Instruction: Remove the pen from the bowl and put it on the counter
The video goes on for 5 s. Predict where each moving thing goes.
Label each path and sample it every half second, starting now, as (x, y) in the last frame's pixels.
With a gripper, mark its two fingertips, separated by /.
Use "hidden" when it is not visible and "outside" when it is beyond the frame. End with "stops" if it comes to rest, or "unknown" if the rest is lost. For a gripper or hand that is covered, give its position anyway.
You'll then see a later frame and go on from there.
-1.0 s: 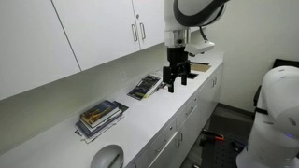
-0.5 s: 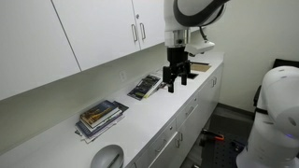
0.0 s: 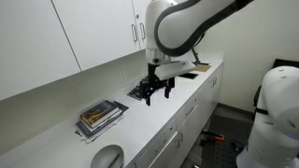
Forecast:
dark pen: (113, 162) (113, 162) (113, 162) (113, 162) (113, 162) (113, 162) (111, 162) (103, 165) (98, 155) (117, 127) (130, 123)
gripper: (165, 97)/(148, 104) (142, 121)/(122, 123) (130, 139)/(112, 138) (125, 154)/(108, 153) (117, 163)/(102, 162) outside/(103, 166) outside/(106, 166) (103, 166)/(102, 165) (97, 157)/(96, 157) (117, 127)/(115, 127) (129, 125)/(128, 124)

